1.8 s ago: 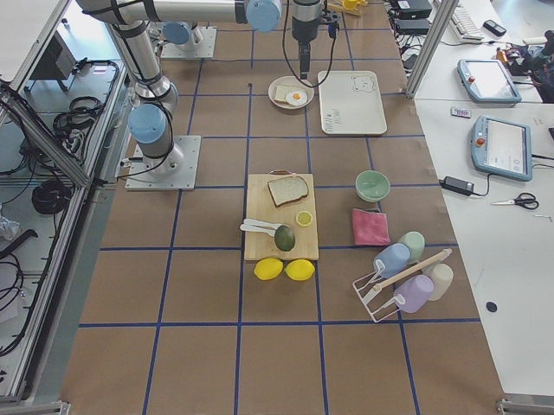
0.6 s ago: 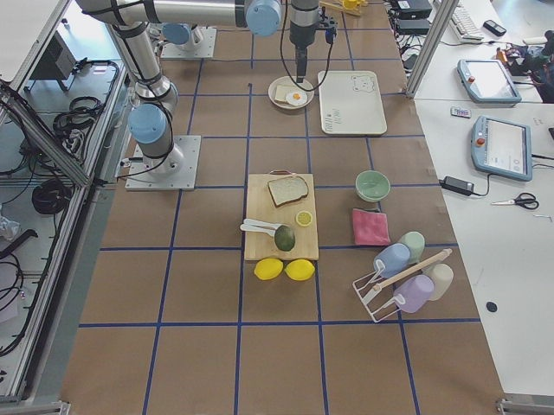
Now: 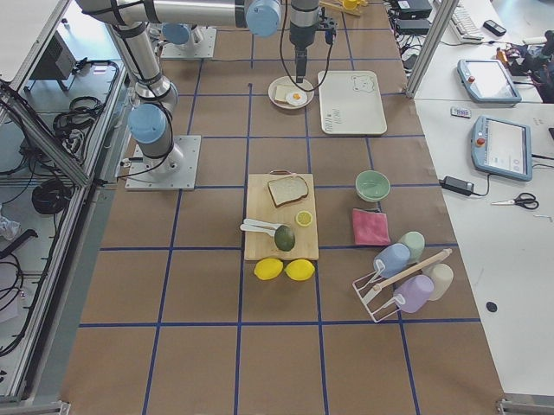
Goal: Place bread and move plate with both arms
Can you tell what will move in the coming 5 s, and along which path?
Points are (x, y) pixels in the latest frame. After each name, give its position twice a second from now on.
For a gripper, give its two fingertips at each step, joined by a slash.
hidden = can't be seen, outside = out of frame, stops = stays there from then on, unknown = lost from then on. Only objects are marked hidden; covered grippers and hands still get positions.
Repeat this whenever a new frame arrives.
robot's right gripper: (299, 65)/(299, 82) (299, 65)/(299, 83) (298, 67)/(298, 85) (304, 79)/(301, 97) (302, 113)/(294, 130) (307, 142)/(299, 159) (308, 159)/(302, 173) (307, 166)/(300, 179) (304, 170)/(299, 182) (304, 174)/(299, 184) (301, 176)/(297, 183)

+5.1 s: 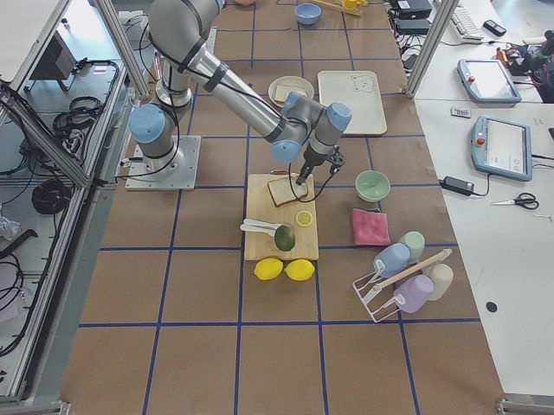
slice of bread: (287, 190) (291, 180) (294, 170) (297, 160) (300, 122) (301, 98) (300, 83) (295, 80) (288, 83) (288, 85) (290, 88)
robot's right gripper: (300, 177)/(297, 183) (297, 177)/(297, 177) (296, 165)/(295, 166) (305, 142)/(304, 143) (313, 99)/(312, 100) (311, 78)/(310, 78) (313, 66)/(312, 66) (306, 70)/(305, 71) (301, 71)/(300, 71) (298, 76)/(297, 76) (305, 74)/(302, 75)

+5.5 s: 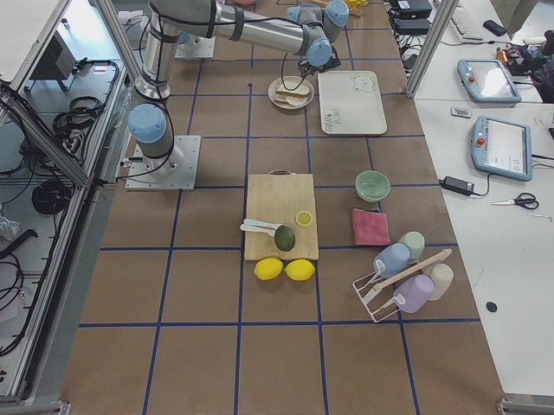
slice of bread: (293, 90) (292, 90) (292, 90) (292, 90) (292, 90) (292, 90) (292, 89) (292, 89) (298, 90) (304, 89) (318, 88)
white plate with egg toast: (291, 93) (291, 93) (291, 93) (291, 93) (291, 93) (291, 93) (291, 93) (291, 93) (295, 94) (301, 93) (315, 93)
robot's left gripper: outside outside outside/(303, 2) (303, 22)/(305, 32) (301, 48)/(303, 57) (298, 62)/(301, 72) (296, 71)/(298, 79) (296, 75)/(298, 80) (296, 80)/(296, 81) (298, 78)/(298, 79) (310, 70)/(311, 70)
robot's right gripper: (311, 74)/(303, 77) (322, 74)/(310, 86) (320, 77)/(310, 92) (313, 68)/(310, 86) (303, 64)/(303, 82) stops

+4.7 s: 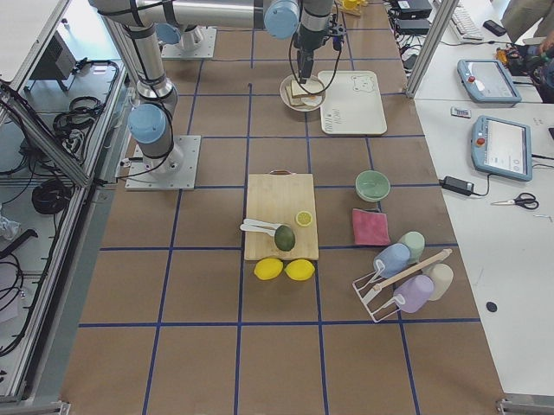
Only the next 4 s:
slice of bread: (306, 88) (326, 88) (345, 87) (354, 89) (353, 94) stops
white plate with egg toast: (303, 93) (323, 93) (343, 93) (352, 95) (352, 100) stops
robot's left gripper: (301, 76)/(301, 76) (319, 67)/(320, 68) (340, 72)/(340, 72) (347, 80)/(348, 81) (347, 75)/(349, 78) (340, 45)/(343, 54) (317, 2)/(317, 13) outside outside

